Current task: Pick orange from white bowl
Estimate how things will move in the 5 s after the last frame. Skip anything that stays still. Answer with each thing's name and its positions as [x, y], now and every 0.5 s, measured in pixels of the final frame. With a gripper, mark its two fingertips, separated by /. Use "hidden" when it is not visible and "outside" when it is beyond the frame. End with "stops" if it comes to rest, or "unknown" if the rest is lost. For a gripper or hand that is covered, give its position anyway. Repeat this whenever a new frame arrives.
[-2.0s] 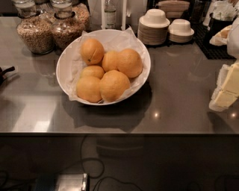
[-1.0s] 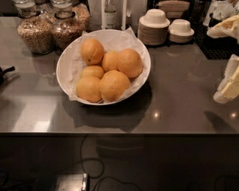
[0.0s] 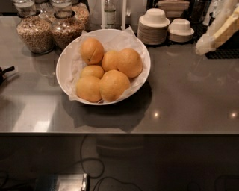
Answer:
robot gripper: [200, 50]/[200, 0] [152, 57]/[157, 0] [111, 67]/[119, 0] [100, 80]/[106, 0] [87, 100]/[88, 2] [95, 108]/[100, 28] [103, 113]/[113, 46] [95, 115]/[107, 46] [75, 107]/[91, 35] [77, 108]/[94, 39] [81, 109]/[100, 49]

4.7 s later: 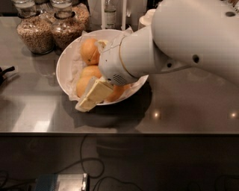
robot gripper: [79, 109]/[96, 44] [83, 109]/[101, 52] [85, 109]/[104, 54] [87, 109]/[107, 54] [90, 110]/[111, 56] [90, 108]/[110, 57] [90, 106]/[109, 58] [89, 102]/[106, 62] [89, 98]/[102, 66] [89, 94]/[100, 69] [71, 76]/[77, 61]

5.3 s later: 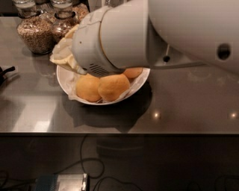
robot gripper: [52, 59]/[55, 51] [47, 57]/[50, 48] [48, 75]/[59, 45] [53, 96]/[74, 43] [66, 105]/[94, 47] [76, 109]/[109, 51] [83, 104]/[115, 54] [83, 104]/[115, 54] [85, 106]/[119, 58] [88, 110]/[125, 64] [91, 115]/[132, 71]

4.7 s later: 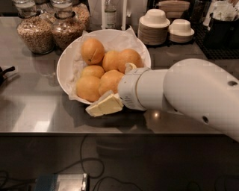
robot gripper: [89, 111]/[127, 66] [93, 116]/[135, 73] [88, 114]/[132, 67] [73, 105]/[118, 49] [56, 95]/[98, 29] [67, 99]/[107, 41] [76, 104]/[116, 53] [83, 109]/[121, 62] [83, 109]/[121, 62] [89, 107]/[124, 70] [94, 106]/[124, 78]

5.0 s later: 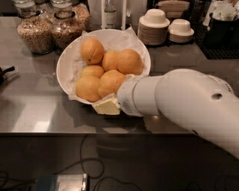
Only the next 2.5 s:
large orange: [113, 85] [100, 85] [86, 75] [77, 56] [93, 35] [123, 51]
robot gripper: [94, 106]/[124, 78] [89, 104]/[116, 77] [79, 95]/[107, 64] [70, 79]/[100, 42] [83, 61]/[112, 25] [110, 78]/[141, 38]

